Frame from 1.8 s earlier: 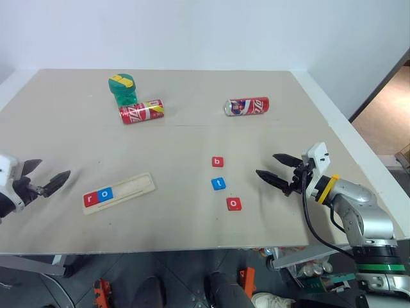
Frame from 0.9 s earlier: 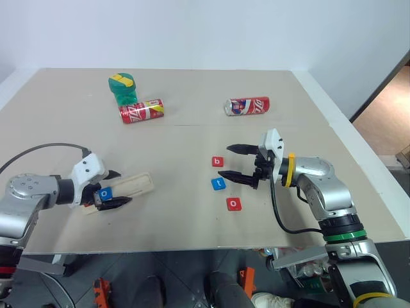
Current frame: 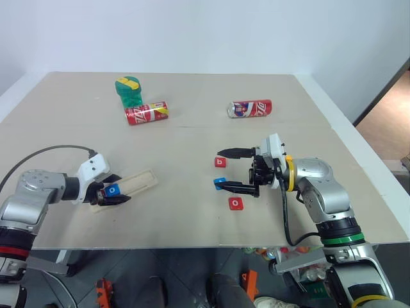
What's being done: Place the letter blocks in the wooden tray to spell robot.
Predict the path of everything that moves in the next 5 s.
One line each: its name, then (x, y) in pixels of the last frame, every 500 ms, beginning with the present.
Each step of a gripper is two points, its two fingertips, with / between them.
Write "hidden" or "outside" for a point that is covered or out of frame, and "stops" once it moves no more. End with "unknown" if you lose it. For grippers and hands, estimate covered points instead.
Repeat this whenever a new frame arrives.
wooden tray: (124, 191) (170, 194) (179, 193) (178, 193) (179, 194) (177, 194) stops
red letter r block: (99, 195) (146, 192) (156, 190) (156, 189) (156, 189) (155, 189) stops
blue letter o block: (112, 191) (159, 192) (169, 190) (169, 189) (169, 189) (168, 189) stops
left gripper: (122, 178)/(131, 198) (171, 182)/(172, 205) (180, 181)/(180, 204) (175, 174)/(181, 196) (168, 168)/(184, 189) (162, 171)/(183, 189) (170, 175)/(190, 194) (166, 176)/(187, 195) (162, 177)/(184, 195) (163, 174)/(185, 192) (164, 172)/(186, 191)
right gripper: (217, 153)/(215, 184) (220, 153)/(217, 182) (222, 154)/(218, 183) (221, 150)/(215, 175) (220, 146)/(211, 167) (222, 151)/(213, 170) (220, 151)/(209, 169) (218, 146)/(207, 164) (214, 146)/(209, 161) (212, 152)/(210, 164) (213, 153)/(211, 166)

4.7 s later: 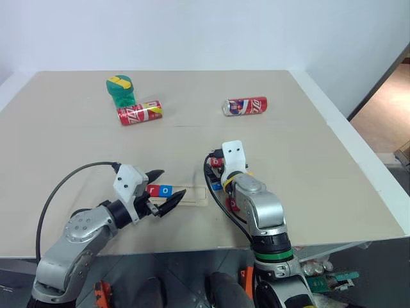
red letter b block: (217, 162) (221, 161) (237, 173) (236, 184) (236, 185) (237, 185) (235, 184) (234, 184) (236, 185) (240, 185) (201, 164)
left gripper: (164, 171)/(186, 190) (164, 173)/(186, 193) (164, 177)/(185, 198) (168, 177)/(187, 199) (170, 178)/(188, 201) (178, 181)/(196, 206) (176, 180)/(194, 206) (176, 176)/(194, 201) (174, 178)/(193, 202) (173, 180)/(192, 205) (138, 182)/(160, 200)
right gripper: (212, 155)/(209, 167) (218, 155)/(216, 168) (235, 167)/(233, 180) (240, 173)/(233, 186) (254, 162)/(234, 175) (235, 165)/(233, 190) (235, 168)/(231, 190) (234, 168)/(228, 189) (236, 175)/(229, 190) (238, 179)/(231, 189) (198, 157)/(193, 170)

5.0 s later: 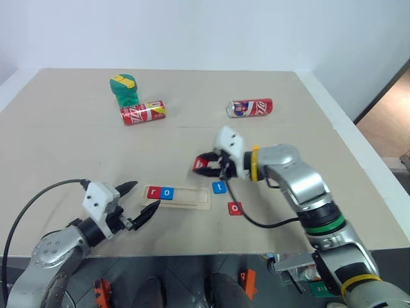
wooden tray: (177, 196) (177, 196) (176, 196) (177, 193) (177, 190) (177, 189) (177, 188) (177, 187) stops
red letter r block: (154, 193) (155, 192) (154, 191) (154, 189) (155, 187) (155, 186) (155, 186) (156, 185) stops
blue letter o block: (167, 193) (168, 193) (167, 193) (167, 190) (168, 187) (168, 185) (167, 185) (168, 184) stops
red letter b block: (201, 164) (186, 184) (180, 193) (180, 191) (181, 188) (181, 187) (180, 187) (181, 183) stops
red letter o block: (236, 209) (237, 209) (236, 209) (235, 208) (235, 207) (234, 207) (234, 207) (235, 207) (236, 208) (227, 193) (219, 177)
left gripper: (138, 182)/(160, 200) (134, 187)/(155, 207) (136, 186)/(158, 206) (138, 187)/(159, 207) (139, 187)/(160, 208) (140, 187)/(161, 207) (143, 187)/(163, 208) (143, 188)/(163, 210) (147, 194)/(166, 218) (154, 194)/(172, 220) (162, 194)/(177, 221)
right gripper: (198, 157)/(193, 170) (183, 177)/(178, 190) (177, 186)/(172, 200) (177, 182)/(170, 201) (177, 178)/(168, 202) (176, 176)/(168, 194) (177, 192)/(175, 195) (180, 184)/(178, 190) (201, 166)/(196, 185) (202, 163)/(197, 180) (203, 160)/(199, 175)

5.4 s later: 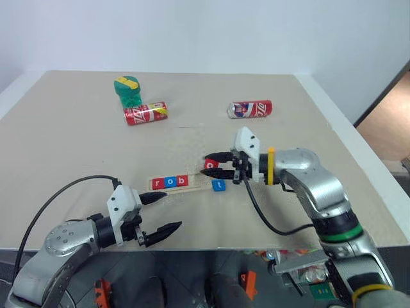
red letter o block: (211, 165) (201, 172) (197, 176) (194, 180) (193, 179) (195, 177) stops
left gripper: (167, 194)/(182, 222) (164, 193)/(180, 220) (162, 194)/(179, 219) (161, 194)/(179, 219) (161, 194)/(179, 220) (160, 188)/(179, 212) (155, 181)/(176, 203) (152, 179)/(174, 200) (153, 181)/(175, 202) (154, 183)/(177, 204) (157, 185)/(178, 207)
right gripper: (204, 157)/(200, 171) (193, 166)/(192, 179) (190, 170)/(190, 183) (187, 173)/(187, 186) (186, 173)/(186, 185) (188, 171)/(188, 183) (188, 170)/(188, 182) (189, 166)/(188, 180) (191, 158)/(187, 175) (194, 149)/(187, 170) (205, 167)/(203, 174)

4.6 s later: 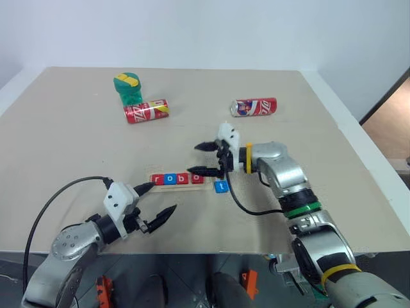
blue letter t block: (221, 187) (220, 186) (220, 187) (222, 187) (221, 187) (222, 187) (221, 187) (220, 188) (220, 189) (214, 172) (204, 177)
left gripper: (154, 184)/(177, 205) (158, 185)/(178, 208) (158, 184)/(178, 207) (156, 186)/(177, 208) (160, 185)/(179, 206) (159, 187)/(178, 210) (160, 191)/(180, 214) (161, 192)/(180, 216) (161, 192)/(181, 217) (160, 187)/(179, 210) (159, 188)/(179, 211)
right gripper: (194, 148)/(187, 169) (208, 171)/(207, 175) (200, 173)/(199, 176) (208, 167)/(207, 169) (203, 175)/(202, 177) (200, 174)/(200, 177) (211, 170)/(207, 179) (218, 177)/(212, 188) (224, 184)/(217, 195) (217, 167)/(212, 180) (206, 171)/(203, 184)

